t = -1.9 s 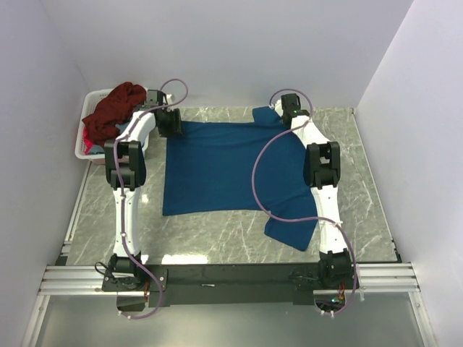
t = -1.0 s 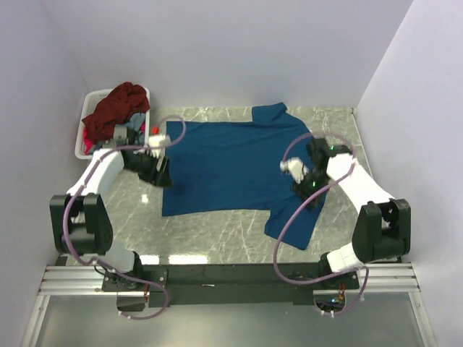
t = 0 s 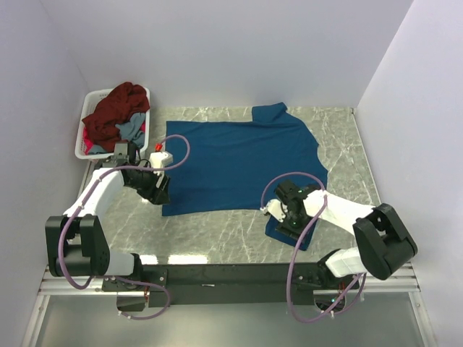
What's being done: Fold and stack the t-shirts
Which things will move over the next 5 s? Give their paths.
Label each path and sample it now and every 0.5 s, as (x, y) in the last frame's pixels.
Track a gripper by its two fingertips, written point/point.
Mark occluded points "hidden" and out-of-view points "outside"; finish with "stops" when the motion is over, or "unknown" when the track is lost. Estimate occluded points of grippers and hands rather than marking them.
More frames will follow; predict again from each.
blue t-shirt: (246, 171) (247, 171) (247, 172) (246, 172) (245, 168) (245, 161) (245, 157) stops
robot's left gripper: (159, 193)/(169, 202) (166, 211)/(173, 222) (168, 209)/(170, 215) (164, 215)/(164, 215) (164, 206)/(164, 206) (164, 191)/(164, 191) (166, 179)/(166, 179) (166, 174)/(166, 174) (166, 171)/(166, 171) (155, 159)/(164, 166) (155, 183)/(167, 188)
robot's right gripper: (300, 242)/(305, 231) (304, 238)/(304, 238) (304, 234)/(304, 234) (310, 227)/(310, 227) (315, 197)/(315, 197) (309, 171)/(309, 171) (305, 154)/(305, 154) (299, 147)/(299, 147) (298, 142)/(298, 142) (306, 130)/(312, 120) (318, 177)/(327, 174)

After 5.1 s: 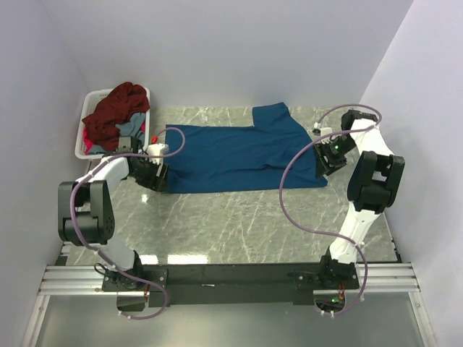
blue t-shirt: (245, 155) (245, 155) (245, 155) (245, 157) (245, 166) (246, 173) stops
robot's left gripper: (155, 185)/(168, 190) (158, 187)/(170, 190) (164, 188)/(166, 188) (160, 192)/(160, 192) (153, 210)/(158, 211) (189, 167)/(195, 175) (271, 172)/(271, 179) (292, 186)/(290, 193) (291, 188)/(290, 194) (287, 178)/(287, 178) (280, 159)/(281, 161)
robot's right gripper: (317, 177)/(325, 175) (314, 181)/(322, 179) (318, 182)/(318, 182) (326, 187)/(326, 187) (325, 208)/(334, 206) (321, 170)/(324, 170) (309, 193)/(309, 193) (316, 200)/(317, 200) (317, 200)/(317, 200) (319, 203)/(319, 203) (319, 203)/(319, 204)

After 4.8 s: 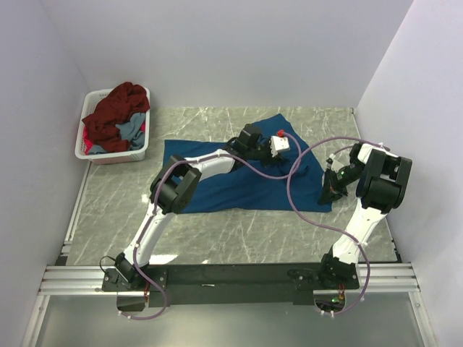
blue t-shirt: (246, 172) (246, 172) (246, 172) (246, 172) (246, 172) (247, 172) (247, 173) (247, 173) (247, 174) (248, 178) (248, 187)
robot's left gripper: (283, 160)/(283, 160) (267, 156)/(269, 162) (237, 144)/(242, 150) (174, 182)/(182, 186) (148, 209)/(159, 214) (157, 213)/(160, 214) (148, 215)/(155, 217) (157, 213)/(164, 215) (164, 214)/(165, 214) (156, 219)/(156, 219) (146, 213)/(155, 216)
robot's right gripper: (319, 203)/(319, 203) (319, 197)/(321, 198) (299, 160)/(308, 161) (308, 188)/(317, 187) (319, 209)/(328, 208) (325, 209)/(329, 209) (329, 211)/(329, 211) (329, 211)/(329, 211) (329, 211)/(329, 211) (332, 217)/(332, 217) (330, 211)/(337, 210)

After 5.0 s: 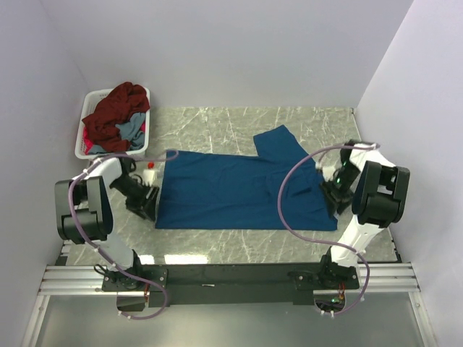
robot's left gripper: (146, 217)/(155, 219) (156, 164)/(163, 166) (166, 146)/(175, 147) (168, 150)/(178, 151) (166, 149)/(175, 151) (167, 149)/(175, 150) (172, 150)/(172, 150) (172, 152)/(172, 152) (168, 149)/(169, 149) (164, 154)/(164, 154) (159, 162)/(159, 162)
robot's right gripper: (330, 216)/(338, 214) (315, 168)/(320, 168) (302, 140)/(310, 141) (289, 138)/(300, 138) (290, 139)/(293, 139) (288, 138)/(291, 138) (289, 137)/(289, 137) (291, 131)/(291, 131) (295, 136)/(295, 136) (300, 141)/(300, 141) (304, 149)/(304, 149)

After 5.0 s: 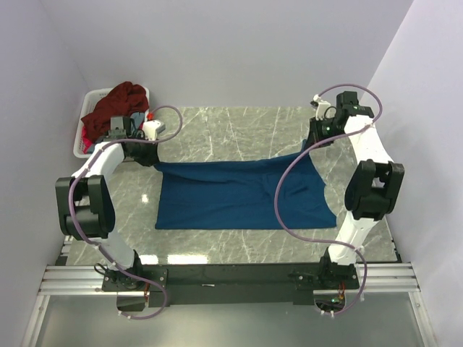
blue t-shirt: (246, 193) (245, 191) (245, 191) (245, 196) (245, 201) stops
robot's left gripper: (159, 161)/(159, 162) (163, 151)/(163, 151) (165, 150)/(166, 151) (163, 157)/(163, 158) (162, 174)/(163, 174) (161, 181)/(162, 182) (160, 170)/(160, 171) (160, 189)/(161, 191) (158, 188)/(160, 199) (181, 167)/(185, 179) (184, 171)/(189, 181)
robot's right gripper: (305, 149)/(305, 149) (308, 145)/(308, 145) (311, 145)/(311, 145) (311, 161)/(311, 161) (310, 179)/(310, 179) (310, 187)/(310, 187) (314, 179)/(314, 179) (312, 196)/(312, 196) (312, 200)/(319, 198) (311, 186)/(319, 185) (293, 173)/(300, 172)

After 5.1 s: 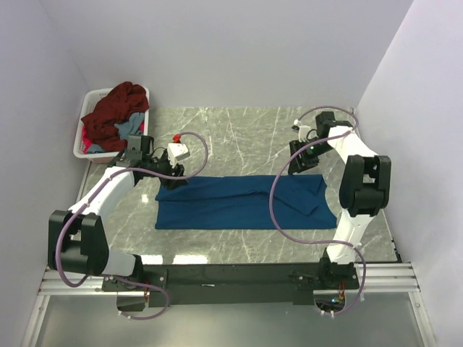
robot's left gripper: (183, 172)/(188, 183) (183, 172)/(188, 183) (182, 171)/(187, 183) (182, 173)/(187, 185) (181, 173)/(186, 185) (181, 173)/(186, 185) (180, 177)/(185, 188) (178, 182)/(183, 193) (200, 186)/(202, 199) (258, 214)/(256, 228) (272, 215)/(270, 224)
robot's right gripper: (289, 173)/(296, 172) (287, 176)/(292, 175) (288, 181)/(289, 181) (288, 178)/(293, 176) (287, 182)/(293, 181) (289, 182)/(289, 182) (277, 195)/(277, 195) (271, 219)/(273, 217) (293, 201)/(297, 199) (295, 202)/(302, 202) (295, 205)/(299, 206)

